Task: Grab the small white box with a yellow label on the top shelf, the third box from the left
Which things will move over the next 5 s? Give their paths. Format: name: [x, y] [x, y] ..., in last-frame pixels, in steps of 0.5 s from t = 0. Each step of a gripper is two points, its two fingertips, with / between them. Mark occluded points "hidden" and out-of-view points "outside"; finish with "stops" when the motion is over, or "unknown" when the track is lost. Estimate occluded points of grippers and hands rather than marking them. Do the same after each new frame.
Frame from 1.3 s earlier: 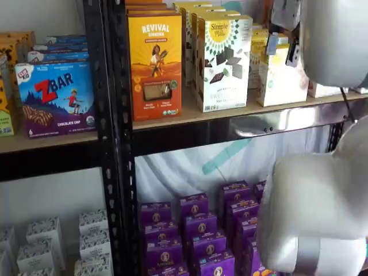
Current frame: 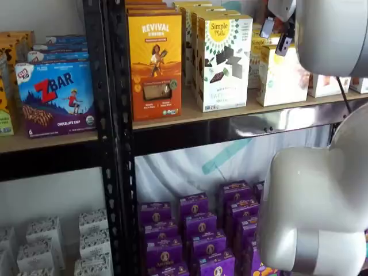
small white box with yellow label: [282, 75] [282, 75] [282, 75] [282, 75] [282, 75] [283, 75] [284, 75] [285, 76] [287, 76] [290, 79] [294, 90]
robot gripper: [265, 37]/[281, 55] [266, 44]/[282, 61] [268, 51]/[284, 68] [270, 52]/[285, 68] [272, 56]/[283, 68] [272, 57]/[281, 68] [272, 58]/[280, 68] [273, 58]/[280, 68] [275, 58]/[282, 68] [279, 59]/[287, 69] [283, 68]/[291, 79]

